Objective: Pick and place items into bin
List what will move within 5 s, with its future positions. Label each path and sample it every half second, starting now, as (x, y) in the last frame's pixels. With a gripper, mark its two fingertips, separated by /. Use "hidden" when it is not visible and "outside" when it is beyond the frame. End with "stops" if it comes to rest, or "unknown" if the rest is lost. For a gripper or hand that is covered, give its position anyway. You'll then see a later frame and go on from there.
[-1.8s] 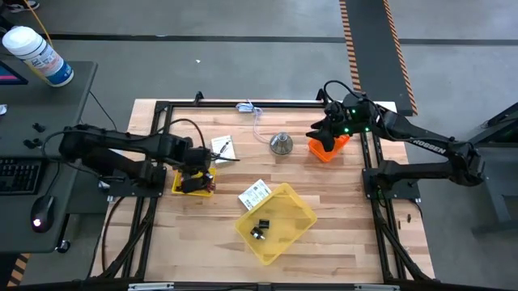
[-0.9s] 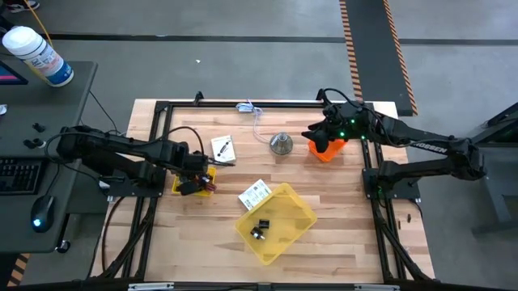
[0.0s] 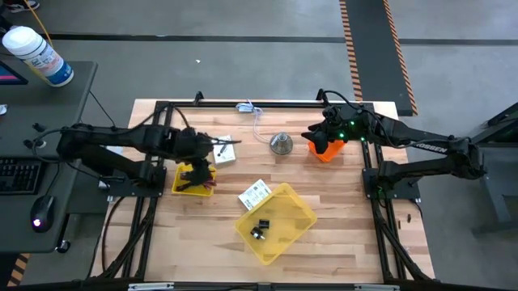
robot's left gripper: (208, 155)/(211, 163) (235, 158)/(238, 166) (242, 164)/(246, 170) (220, 140)/(228, 141) (212, 129)/(220, 129) (211, 135)/(219, 135) (228, 133)/(235, 133) (229, 136)/(236, 136) (229, 135)/(236, 135) (231, 140)/(237, 141) (234, 142)/(235, 142)

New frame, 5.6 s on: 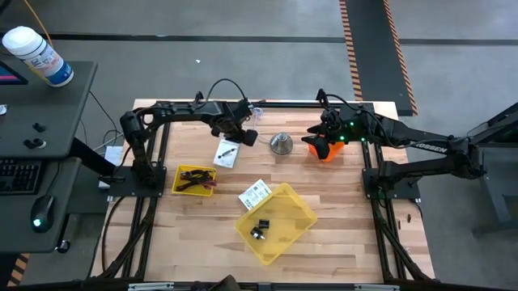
white box with adapter picture: (227, 154) (227, 154) (227, 154) (227, 154) (227, 154) (230, 157) (235, 154) stops
robot's left gripper: (241, 142)/(241, 142) (240, 132)/(241, 132) (235, 140)/(244, 143) (236, 149)/(242, 151) (238, 151)/(238, 151) (243, 151)/(243, 151) (244, 139)/(244, 139) (242, 134)/(242, 134) (228, 144)/(228, 144) (233, 155)/(234, 157) (231, 160)/(232, 167)
robot's right gripper: (302, 139)/(306, 131) (302, 138)/(306, 131) (302, 138)/(306, 131) (302, 138)/(306, 131) (302, 138)/(306, 131) (302, 138)/(306, 130) (302, 137)/(307, 129) (298, 141)/(301, 133) (280, 146)/(284, 138) (276, 136)/(278, 128) (276, 137)/(279, 129)

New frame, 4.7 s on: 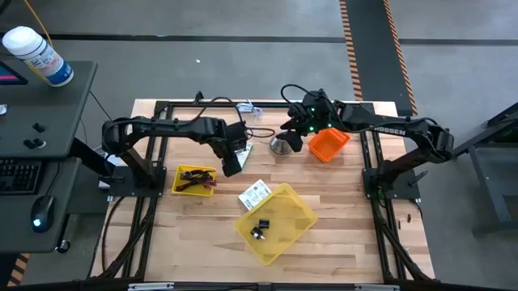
white box with adapter picture: (238, 153) (238, 153) (238, 153) (238, 153) (239, 154) (242, 146) (252, 133) (262, 122) (271, 121) (274, 119) (276, 118)
robot's left gripper: (233, 159)/(234, 163) (233, 157)/(233, 165) (233, 160)/(232, 167) (232, 163)/(231, 168) (232, 168)/(232, 168) (238, 159)/(238, 159) (248, 141)/(248, 141) (259, 136)/(259, 136) (267, 136)/(267, 136) (271, 134)/(271, 134) (272, 134)/(272, 134)
robot's right gripper: (276, 136)/(279, 129) (276, 137)/(279, 129) (277, 138)/(280, 131) (278, 138)/(280, 130) (278, 138)/(281, 130) (279, 135)/(282, 127) (283, 129)/(288, 122) (285, 117)/(288, 116) (281, 108)/(285, 110) (281, 105)/(285, 107) (282, 105)/(283, 105)

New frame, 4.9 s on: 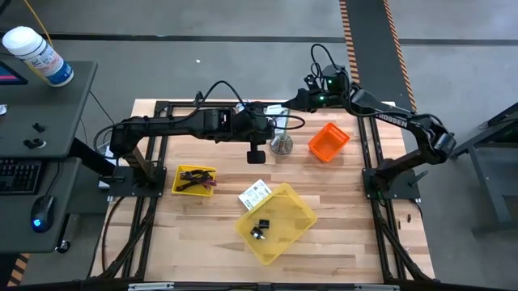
white box with adapter picture: (276, 118) (277, 117) (279, 114) (295, 110) (312, 115) (324, 125) (333, 133) (331, 133) (329, 135) (327, 143) (327, 144)
robot's left gripper: (272, 134)/(272, 134) (272, 132)/(272, 132) (269, 124)/(269, 131) (249, 112)/(252, 125) (247, 113)/(251, 123) (254, 114)/(258, 124) (254, 114)/(258, 124) (255, 116)/(259, 125) (255, 116)/(259, 125) (255, 116)/(259, 125) (256, 124)/(259, 133)
robot's right gripper: (282, 105)/(283, 106) (282, 105)/(283, 105) (284, 102)/(285, 102) (298, 95)/(299, 95) (328, 105)/(328, 105) (341, 117)/(342, 117) (346, 124)/(347, 124) (344, 125)/(345, 125) (341, 127)/(342, 127) (339, 127)/(342, 128) (336, 124)/(340, 124)

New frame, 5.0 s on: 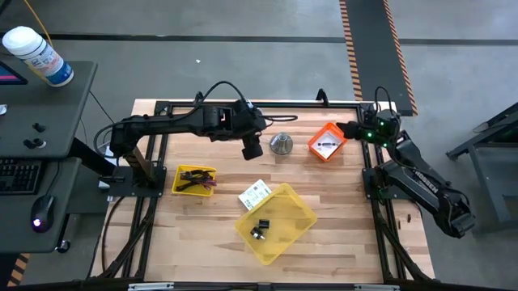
robot's left gripper: (256, 124)/(259, 133) (257, 160)/(259, 168) (247, 175)/(249, 182) (238, 180)/(240, 188) (242, 190)/(244, 197) (239, 187)/(242, 195) (240, 189)/(244, 196) (240, 188)/(244, 196) (237, 195)/(240, 202) (239, 199)/(239, 200) (244, 187)/(244, 187)

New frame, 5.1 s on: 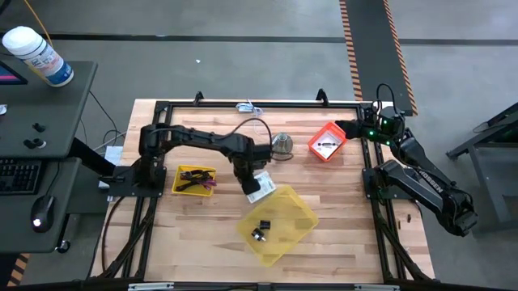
white box with printed label: (258, 187) (273, 162) (285, 142) (285, 142) (284, 142) (283, 142) (284, 142) (294, 139) (309, 133) (324, 139) (328, 139)
robot's left gripper: (245, 184)/(245, 184) (255, 159)/(255, 159) (271, 142)/(271, 142) (270, 143)/(270, 143) (270, 143)/(270, 143) (268, 142)/(268, 142) (267, 140)/(269, 141) (260, 131)/(267, 141) stops
robot's right gripper: (335, 122)/(338, 121) (332, 127)/(334, 126) (321, 130)/(322, 129) (306, 137)/(307, 136) (293, 137)/(294, 135) (291, 136)/(291, 135) (291, 136)/(292, 135) (297, 132)/(298, 132) (316, 126)/(316, 125) (330, 130)/(331, 130) (335, 130)/(336, 129)

